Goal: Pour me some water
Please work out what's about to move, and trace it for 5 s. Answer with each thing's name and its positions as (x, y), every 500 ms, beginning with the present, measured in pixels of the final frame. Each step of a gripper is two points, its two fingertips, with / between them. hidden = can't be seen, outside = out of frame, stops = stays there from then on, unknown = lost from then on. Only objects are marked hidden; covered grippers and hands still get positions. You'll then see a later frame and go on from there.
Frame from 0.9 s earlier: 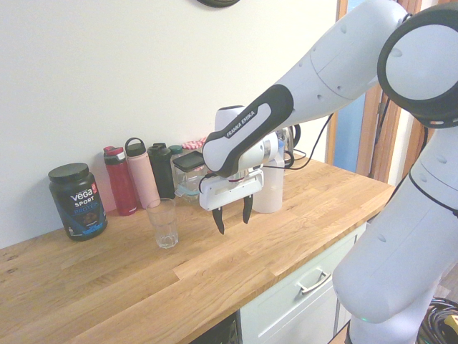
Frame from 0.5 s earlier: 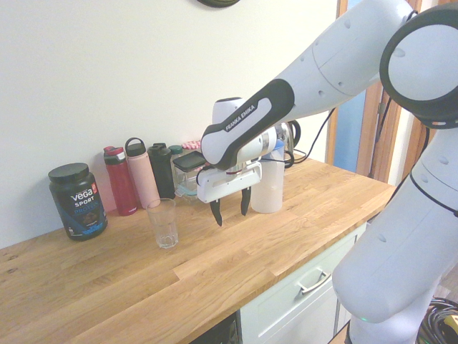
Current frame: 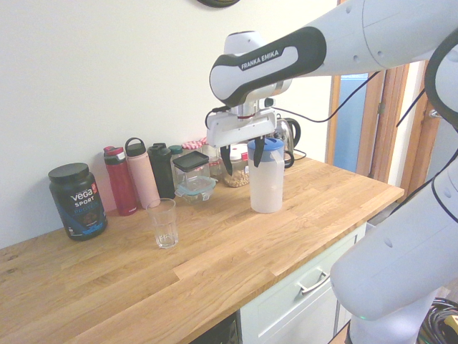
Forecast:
translucent pitcher with blue lid: (266, 176) (266, 176) (266, 176) (266, 176) (266, 176) (265, 170) (263, 164) (246, 167) (217, 175) (199, 184) (205, 191)
robot gripper: (231, 175)/(256, 167) (260, 152)/(287, 148) (267, 165)/(291, 161) (268, 173)/(290, 169) (273, 174)/(286, 171) (272, 168)/(284, 165) (271, 162)/(283, 159) (258, 163)/(266, 159) (235, 168)/(240, 163) (216, 173)/(220, 167) (216, 175)/(218, 170)

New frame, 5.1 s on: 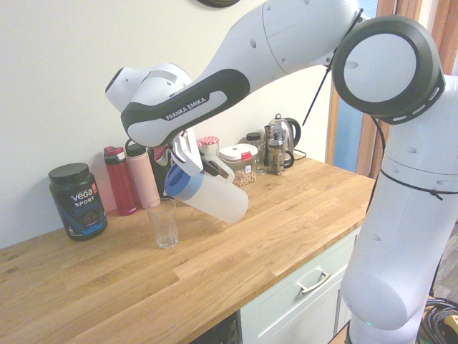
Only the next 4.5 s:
translucent pitcher with blue lid: (206, 192) (205, 192) (202, 187) (202, 187) (220, 179) (237, 172) (254, 166) (261, 170) (263, 174) (265, 177)
robot gripper: (216, 176)/(218, 170) (213, 174)/(216, 169) (210, 170)/(212, 164) (211, 170)/(212, 165) (230, 167)/(233, 161) (249, 163)/(254, 158) (266, 161)/(274, 157) (272, 169)/(280, 164) (274, 171)/(283, 167) (275, 173)/(285, 169)

